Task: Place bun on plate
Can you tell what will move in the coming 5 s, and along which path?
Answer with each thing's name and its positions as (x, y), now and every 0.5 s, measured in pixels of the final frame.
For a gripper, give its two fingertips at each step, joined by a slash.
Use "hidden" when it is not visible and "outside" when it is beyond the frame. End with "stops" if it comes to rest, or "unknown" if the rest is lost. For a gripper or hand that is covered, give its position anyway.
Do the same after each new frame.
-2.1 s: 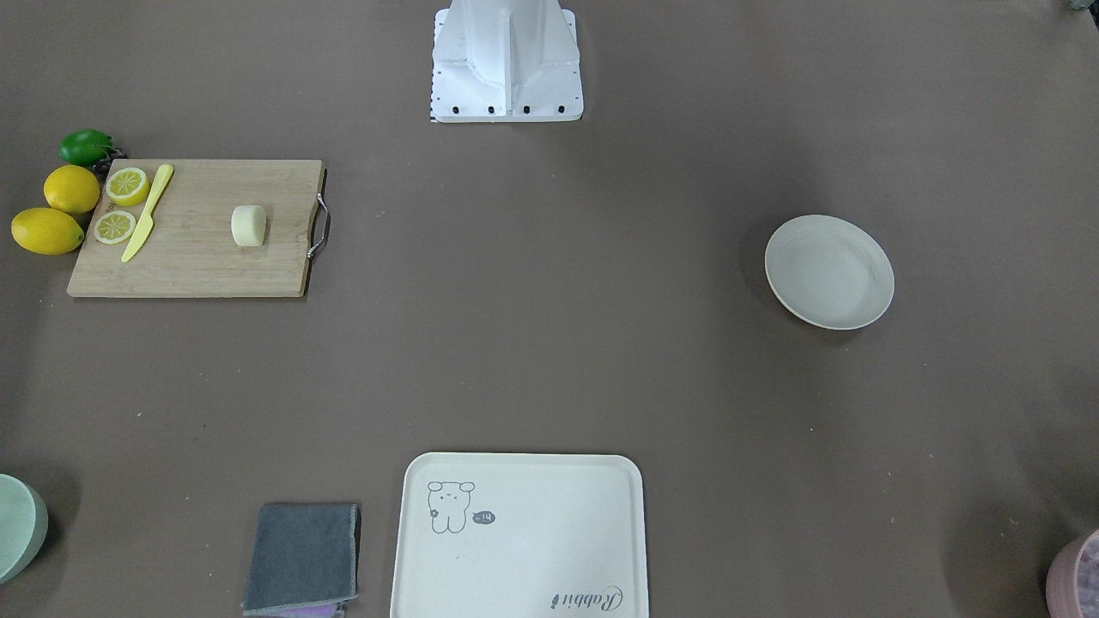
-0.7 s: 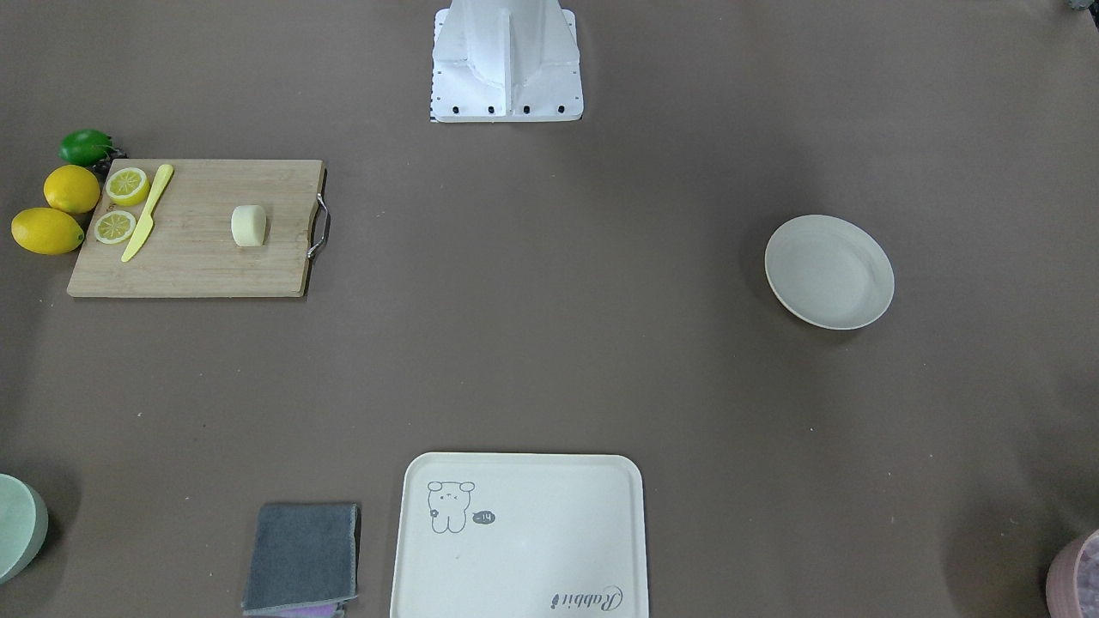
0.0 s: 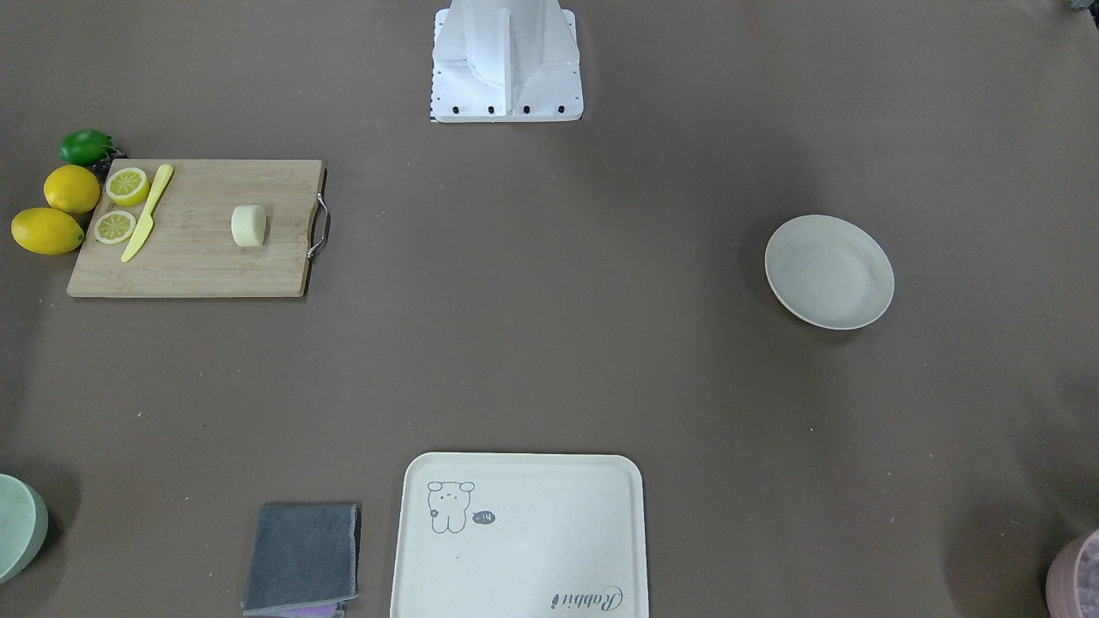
round cream plate: (829, 271) (829, 271) (829, 271) (829, 271) (829, 271) (826, 273) (775, 272) (723, 270) (670, 261) (614, 245) (559, 229)
robot's left gripper: outside outside (1062, 270)/(1002, 262) (961, 284)/(907, 268) (916, 293)/(872, 277) (887, 285)/(877, 282) (861, 287)/(858, 286) (801, 277)/(798, 276) (724, 260)/(722, 259) (667, 250)/(664, 249) (625, 239)/(622, 238)

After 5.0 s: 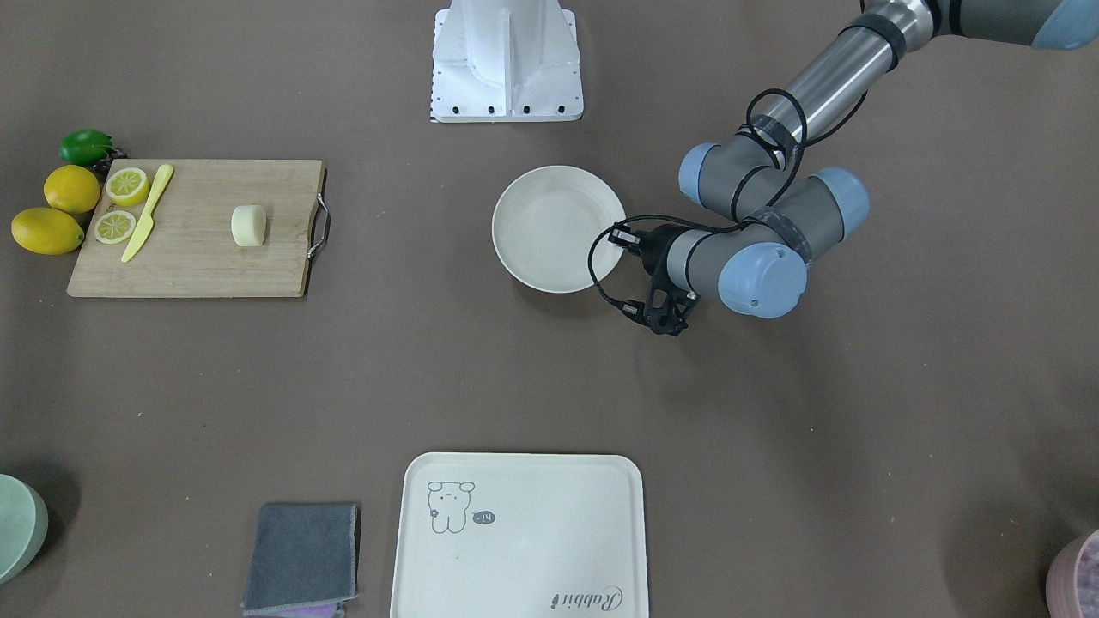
round cream plate: (558, 228) (531, 227) (520, 227) stops
robot's left gripper: (624, 239)/(621, 238) (590, 236)/(587, 234) (611, 252)/(574, 236) (704, 287)/(655, 272) (839, 325)/(788, 307) (974, 327)/(922, 301) (1092, 310)/(1036, 279) outside stops
robot's right gripper: outside outside outside outside outside outside (21, 279)/outside (146, 259)/(78, 267) (232, 229)/(172, 238) (255, 218)/(197, 225) (267, 217)/(217, 221)

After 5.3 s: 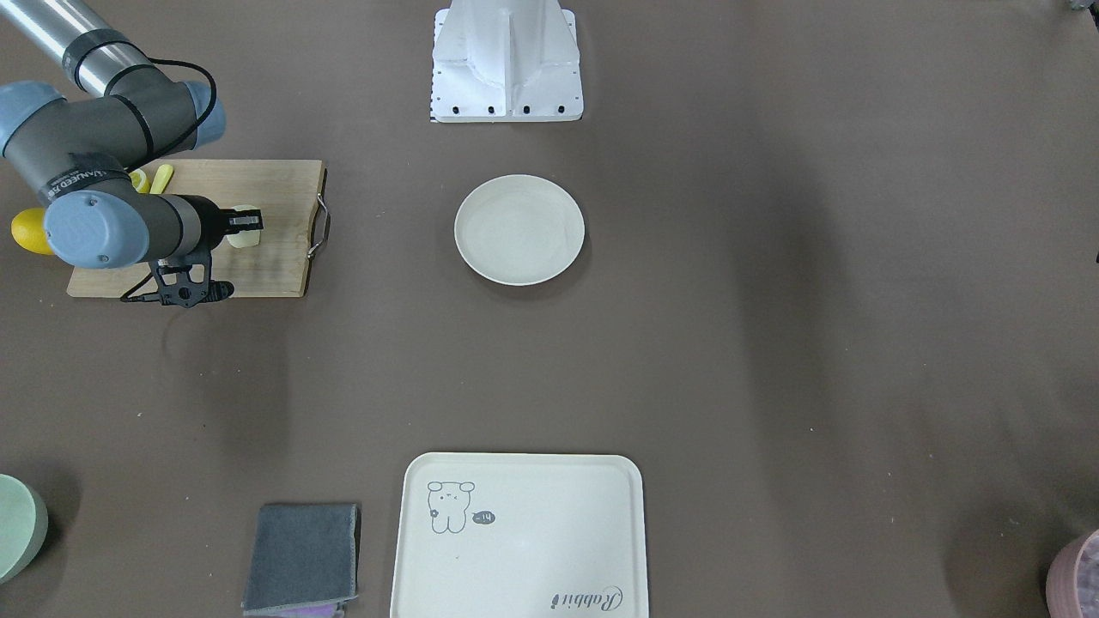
pale steamed bun: (244, 225) (252, 231) (306, 226) (365, 226) (421, 228) (452, 228) (484, 227) (496, 227) stops
robot's right gripper: (258, 220)/(234, 222) (260, 225)/(253, 226) (309, 219)/(302, 221) (389, 213)/(381, 215) (447, 222)/(441, 224) (477, 228)/(470, 230) (496, 219)/(487, 223) (514, 204)/(489, 214) (529, 198)/(477, 218) (476, 244)/(419, 260) (324, 316)/(266, 333)

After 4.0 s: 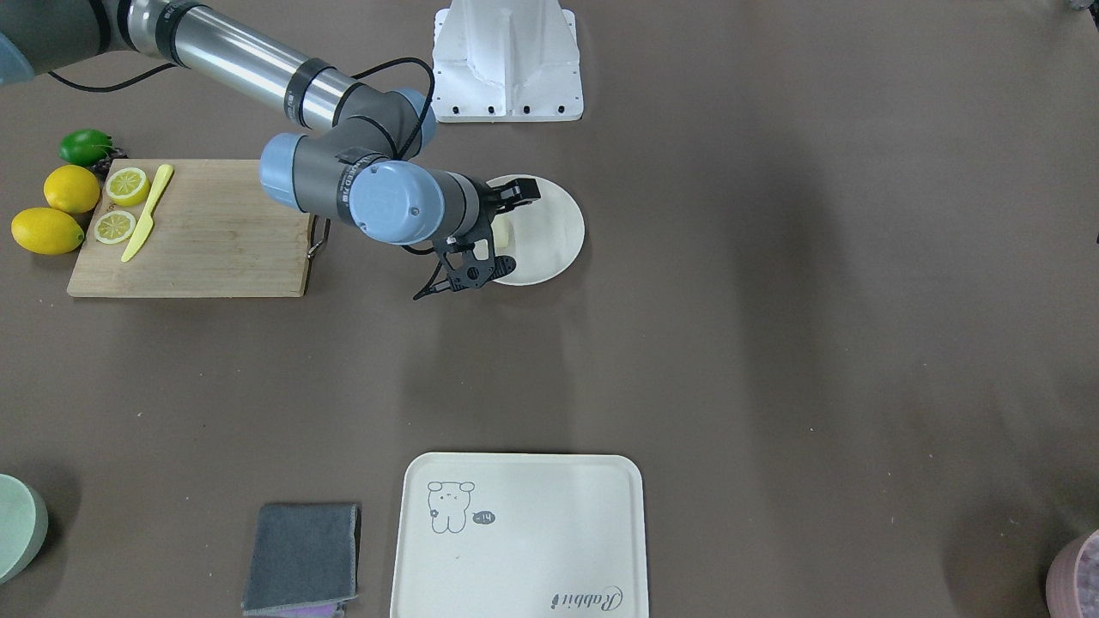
robot's right gripper: (528, 200)/(475, 219) (469, 249)/(412, 265) (313, 319)/(255, 336) (164, 331)/(104, 349) (111, 336)/(42, 349) outside outside outside outside outside outside

